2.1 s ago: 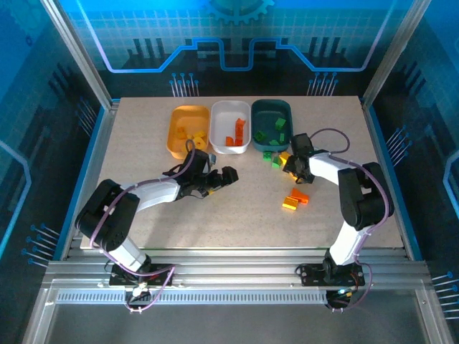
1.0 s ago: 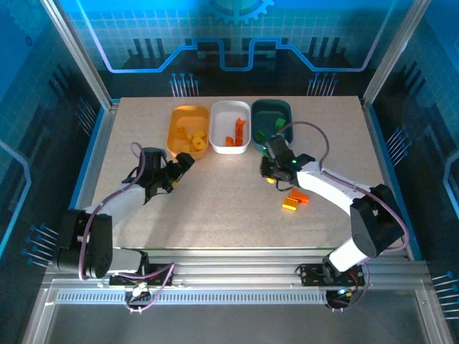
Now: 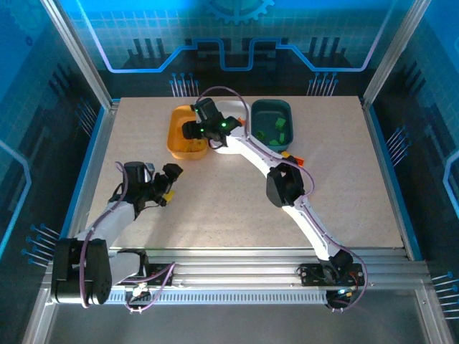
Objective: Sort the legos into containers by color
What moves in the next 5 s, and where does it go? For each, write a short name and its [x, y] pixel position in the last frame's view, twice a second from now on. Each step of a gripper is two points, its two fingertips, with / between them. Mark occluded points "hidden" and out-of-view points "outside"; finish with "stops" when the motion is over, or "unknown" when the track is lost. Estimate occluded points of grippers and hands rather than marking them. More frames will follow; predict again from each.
orange lego brick: hidden [299, 196] [299, 196] [299, 196] hidden hidden hidden [228, 123] stops
robot's left gripper: [173, 191]/[182, 172] [194, 193]/[207, 179] [223, 190]/[240, 182] [224, 191]/[241, 183] [223, 190]/[240, 182] [189, 186]/[199, 168] [192, 187]/[201, 170] [206, 182]/[218, 168] [227, 183]/[242, 173] [225, 186]/[241, 176] [224, 186]/[240, 176]
robot's right gripper: [186, 131]/[198, 130] [234, 138]/[247, 137] [288, 186]/[313, 193] [288, 194]/[310, 202] [290, 189]/[305, 194] [236, 142]/[251, 143] [218, 121]/[235, 121] [251, 144]/[271, 145] [297, 160]/[314, 169] [305, 165]/[322, 175] [295, 157]/[312, 165]

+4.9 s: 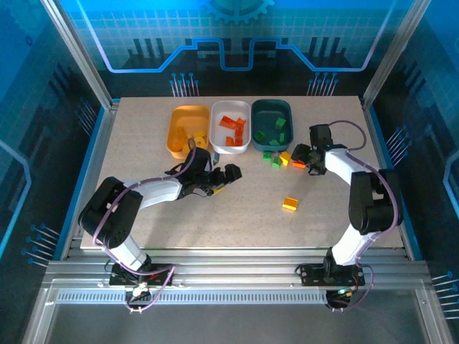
orange lego brick: [299, 163] [301, 164] [303, 164] [305, 165] [305, 166] hidden hidden hidden [227, 130] [227, 130] hidden
robot's left gripper: [224, 186]/[241, 176] [222, 185]/[238, 176] [222, 186]/[238, 176] [219, 183]/[235, 173] [207, 178]/[222, 166] [175, 181]/[186, 163] [185, 182]/[195, 165] [225, 187]/[241, 178] [236, 192]/[253, 183] [226, 183]/[242, 173] [191, 183]/[199, 164]
robot's right gripper: [298, 157]/[315, 165] [293, 159]/[309, 167] [297, 163]/[312, 171] [300, 163]/[311, 168] [299, 159]/[309, 163] [243, 142]/[255, 142] [228, 131]/[245, 130] [276, 176]/[299, 179] [277, 200]/[300, 206] [283, 198]/[293, 201] [220, 146]/[230, 146]

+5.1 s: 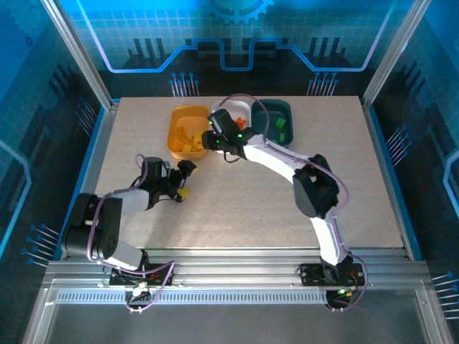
yellow lego brick: hidden [285, 158] hidden [285, 158] [289, 159] [298, 162] [299, 165] hidden hidden [199, 123] [199, 123]
robot's left gripper: [189, 188]/[196, 169] [174, 186]/[183, 168] [206, 193]/[221, 181] [223, 188]/[239, 178] [223, 188]/[239, 178] [223, 188]/[239, 178] [214, 180]/[230, 170] [168, 185]/[177, 165] [170, 189]/[180, 171] [181, 189]/[193, 174] [208, 190]/[222, 178]
robot's right gripper: [207, 140]/[217, 139] [190, 137]/[207, 134] [255, 144]/[277, 147] [280, 157]/[299, 165] [287, 157]/[303, 165] [292, 154]/[308, 162] [296, 160]/[304, 164] [232, 141]/[241, 142] [198, 127]/[206, 126] [203, 136]/[221, 132] [269, 160]/[288, 161]

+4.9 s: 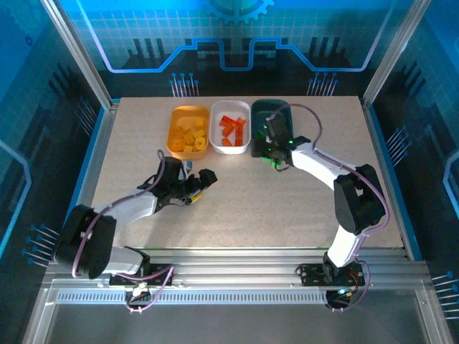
green lego brick: [276, 163] hidden hidden hidden [280, 162] [282, 163] [282, 165] hidden hidden [269, 123] [269, 123]
robot's left gripper: [202, 193]/[216, 180] [213, 188]/[228, 176] stops
robot's right gripper: [255, 149]/[274, 149] [268, 162]/[284, 164] [278, 166]/[287, 167] [276, 159]/[290, 161] [277, 158]/[287, 159] [278, 158]/[286, 159] [280, 160]/[286, 161] [280, 157]/[286, 158] [274, 127]/[282, 129] [269, 140]/[286, 143] [262, 156]/[276, 159]

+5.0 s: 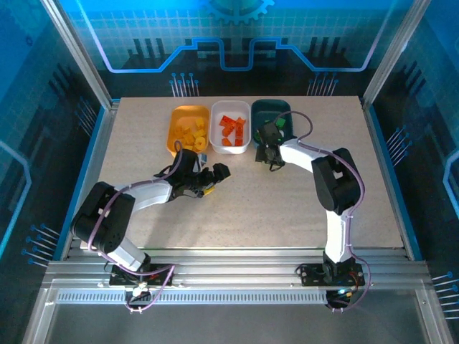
robot's left gripper: [214, 187]/[230, 175] [214, 187]/[229, 175] [214, 185]/[229, 173] [210, 171]/[227, 162] [172, 152]/[195, 146] [156, 159]/[182, 162] [146, 166]/[171, 166] [146, 159]/[170, 158] stops
robot's right gripper: [262, 156]/[276, 159] [267, 160]/[274, 161] [275, 132]/[283, 133] [279, 130]/[299, 133] [298, 140]/[323, 148] [298, 148]/[325, 146] [292, 153]/[317, 148] [294, 164]/[317, 157] stops

